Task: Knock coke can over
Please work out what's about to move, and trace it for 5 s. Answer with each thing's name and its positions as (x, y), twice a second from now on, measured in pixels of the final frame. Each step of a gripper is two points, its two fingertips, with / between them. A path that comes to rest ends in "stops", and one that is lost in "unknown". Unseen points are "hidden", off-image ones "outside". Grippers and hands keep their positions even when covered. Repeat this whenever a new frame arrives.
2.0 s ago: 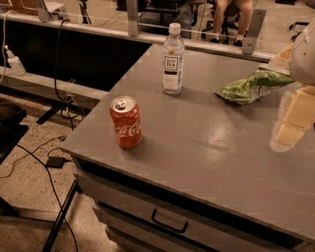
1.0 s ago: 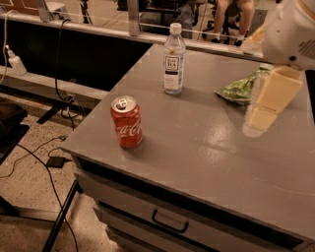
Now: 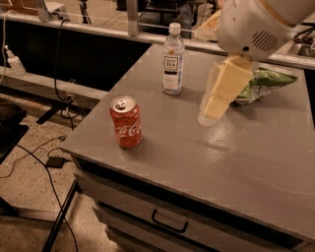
robot gripper: (205, 122)/(196, 33) (185, 121)/(178, 39) (165, 121)/(160, 44) (147, 124)/(145, 52) (135, 134)/(135, 66) (126, 141)/(129, 76) (127, 143)/(129, 77) (131, 145)/(133, 82) (129, 142)/(132, 88) (124, 135)/(127, 95) (121, 131)/(124, 97)

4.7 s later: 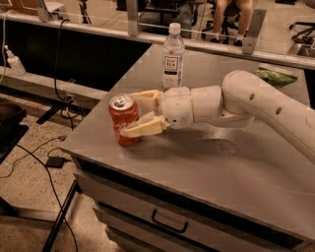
red coke can: (125, 119) (123, 117) (121, 115) (132, 102) (150, 95) (173, 91) (195, 87) (207, 103) (207, 114) (204, 122) (201, 125)
robot gripper: (123, 133)/(125, 97) (121, 130)/(124, 97) (119, 127)/(123, 97) (128, 115)/(133, 83) (145, 108)/(150, 78) (166, 103)/(169, 76) (187, 98)/(189, 74) (199, 114)/(201, 89) (199, 125)/(202, 100) (198, 132)/(203, 104) (199, 137)/(207, 98)

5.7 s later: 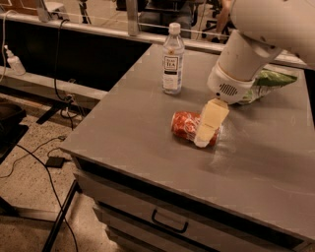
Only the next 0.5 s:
robot gripper: (200, 144)/(213, 91) (223, 149)/(230, 96)

